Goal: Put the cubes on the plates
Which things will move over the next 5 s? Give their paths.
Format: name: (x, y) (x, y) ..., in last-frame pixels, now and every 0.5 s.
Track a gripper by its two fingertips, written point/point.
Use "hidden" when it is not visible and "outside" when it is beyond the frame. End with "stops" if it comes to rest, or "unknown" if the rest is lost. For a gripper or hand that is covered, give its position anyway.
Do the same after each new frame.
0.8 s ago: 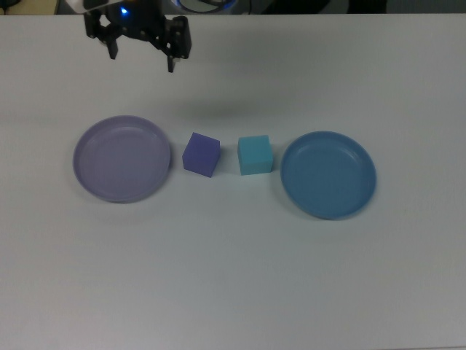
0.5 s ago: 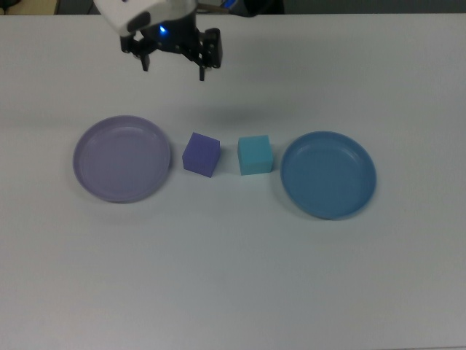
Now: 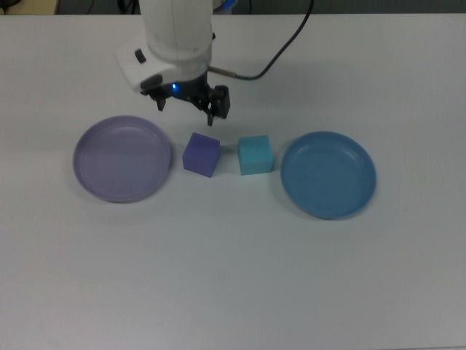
purple cube: (202, 155) (202, 155) (200, 155) (200, 155) (196, 157) (126, 152) (100, 147) stops
purple plate: (122, 159) (122, 159) (122, 159) (122, 159) (122, 159) (94, 157) (87, 156) stops
gripper: (162, 107)/(207, 121) (170, 138)/(210, 153) (171, 141)/(210, 156) (187, 145)/(215, 155) (182, 146)/(206, 156) (107, 135)/(129, 149) (80, 129)/(107, 147) (102, 120)/(141, 139) (200, 125)/(243, 134) (232, 135)/(273, 140) (234, 146)/(273, 150)

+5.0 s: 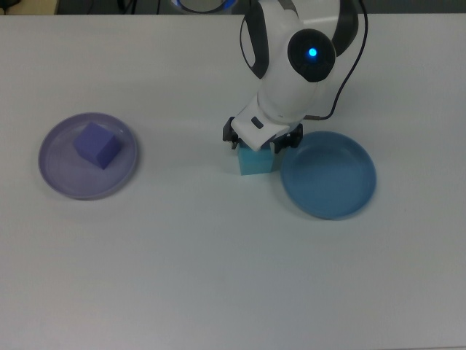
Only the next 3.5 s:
teal cube: (256, 155) (259, 151) (279, 148) (306, 149) (315, 150) stops
gripper: (234, 146)/(273, 150) (242, 150)/(270, 153) (264, 139)/(294, 143) (292, 139)/(323, 143) (292, 134)/(336, 139) (222, 95)/(269, 103) (115, 75)/(164, 85) (95, 71)/(143, 81)

